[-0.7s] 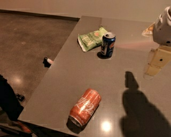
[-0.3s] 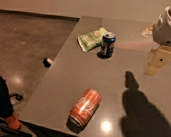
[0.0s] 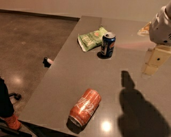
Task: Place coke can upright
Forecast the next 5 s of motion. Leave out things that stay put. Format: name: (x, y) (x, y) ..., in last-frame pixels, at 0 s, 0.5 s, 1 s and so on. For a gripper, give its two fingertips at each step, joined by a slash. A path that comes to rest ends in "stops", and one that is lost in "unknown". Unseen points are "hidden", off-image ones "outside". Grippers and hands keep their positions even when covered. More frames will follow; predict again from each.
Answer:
red coke can: (85, 107) (85, 107) (85, 107) (85, 107) (85, 107) (85, 107) (85, 107) (85, 107) (85, 107) (86, 104) (90, 95)
robot gripper: (138, 33)/(145, 77) (124, 43)/(141, 88) (109, 56)/(136, 102) (95, 69)/(131, 116) (83, 80)/(125, 124) (72, 91)/(119, 133) (66, 96)/(113, 136) (63, 99)/(109, 136) (62, 98)/(108, 135) (73, 101)/(94, 122) (77, 91)/(94, 110)

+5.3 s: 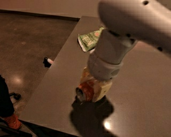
red coke can: (92, 89) (99, 79) (105, 73) (110, 68) (112, 64) (114, 61) (114, 59) (115, 58) (115, 58) (116, 60) (117, 61)
robot gripper: (80, 84)/(94, 101) (89, 72)/(98, 90) (98, 64)/(102, 81) (104, 59)/(105, 74) (108, 56)/(107, 68) (111, 53)/(108, 63) (112, 51)/(109, 60) (114, 51)/(109, 60) (114, 51)/(108, 60) (114, 52)/(109, 61) (115, 53)/(110, 63)

